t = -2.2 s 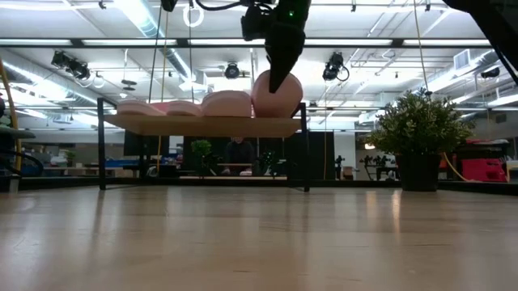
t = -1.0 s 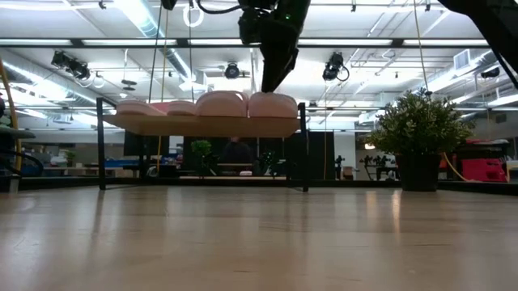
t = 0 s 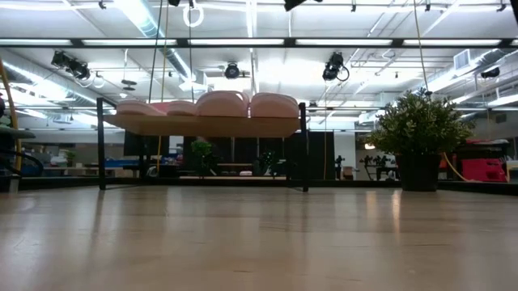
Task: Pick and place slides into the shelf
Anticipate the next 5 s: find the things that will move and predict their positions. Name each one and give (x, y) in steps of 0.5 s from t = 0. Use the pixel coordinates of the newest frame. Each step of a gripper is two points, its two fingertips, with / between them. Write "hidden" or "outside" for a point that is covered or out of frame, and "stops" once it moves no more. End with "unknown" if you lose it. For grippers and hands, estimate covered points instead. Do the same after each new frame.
robot's left gripper: outside outside (191, 20)/(191, 20) (158, 6)/(158, 6) (147, 23)/(147, 23) (127, 18)/(127, 18) (128, 18)/(128, 18) (124, 6)/(124, 6) (130, 20)/(130, 20) (139, 43)/(139, 43) (140, 59)/(140, 59)
robot's right gripper: (287, 2)/(287, 9) (300, 2)/(300, 3) (325, 18)/(325, 18) (347, 24)/(347, 25) (331, 28)/(331, 28) (329, 33)/(329, 33) (327, 39)/(327, 39) (327, 37)/(327, 37) stops

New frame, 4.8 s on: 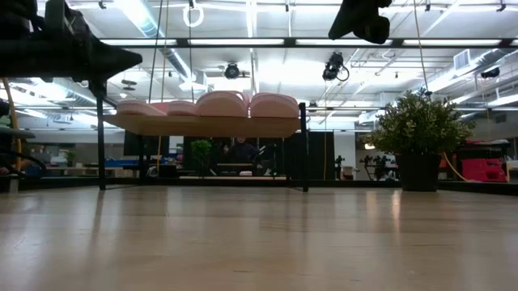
robot's left gripper: (141, 57)/(141, 57) (137, 70)/(137, 70) (137, 77)/(137, 77) (136, 79)/(135, 78) (137, 74)/(136, 72) stops
robot's right gripper: (331, 37)/(331, 37) (331, 37)/(331, 37) (331, 37)/(331, 37) (344, 41)/(344, 41) (381, 51)/(381, 51) (396, 63)/(396, 63) (392, 62)/(392, 62) (397, 38)/(397, 38) (405, 26)/(405, 26) (408, 37)/(408, 37) (410, 64)/(410, 64)

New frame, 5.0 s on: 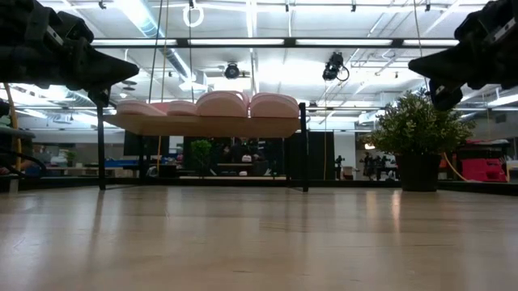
robot's right gripper: (410, 64)/(410, 64) (422, 62)/(422, 62) stops

